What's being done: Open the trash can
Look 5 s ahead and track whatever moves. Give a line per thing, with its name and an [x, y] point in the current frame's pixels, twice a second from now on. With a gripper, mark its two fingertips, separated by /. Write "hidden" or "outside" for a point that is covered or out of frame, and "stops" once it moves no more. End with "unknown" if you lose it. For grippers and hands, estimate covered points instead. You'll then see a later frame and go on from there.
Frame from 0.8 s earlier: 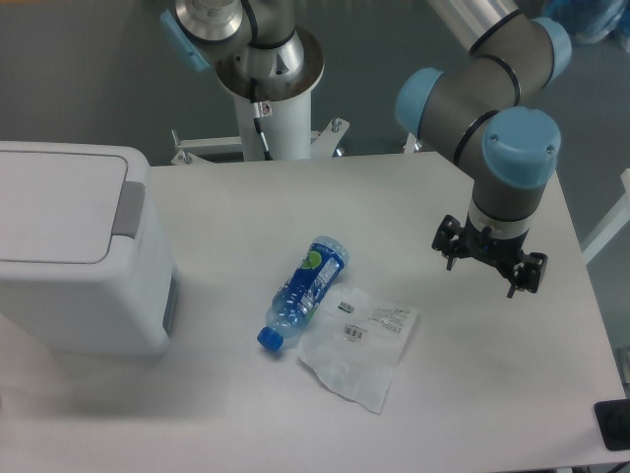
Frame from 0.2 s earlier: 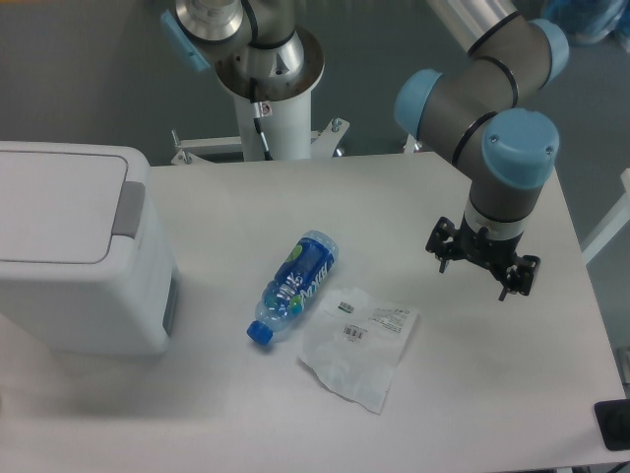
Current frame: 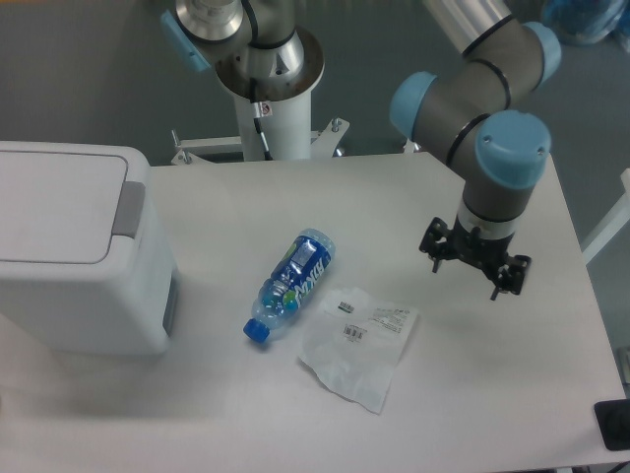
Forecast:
blue plastic bottle: [291, 284] [294, 286] [303, 291] [297, 287] [293, 285] [295, 287] [301, 289] [298, 287] [296, 287] [297, 288] [302, 291]
gripper: [495, 292]/[441, 268] [434, 264]/[381, 240] [337, 229]/[277, 203] [247, 226]/[181, 202] [217, 237]/[147, 216] [204, 235]/[136, 214] [206, 241]/[138, 219] [207, 241]/[139, 219] [258, 254]/[186, 233] [415, 288]/[351, 280] [443, 290]/[387, 269]

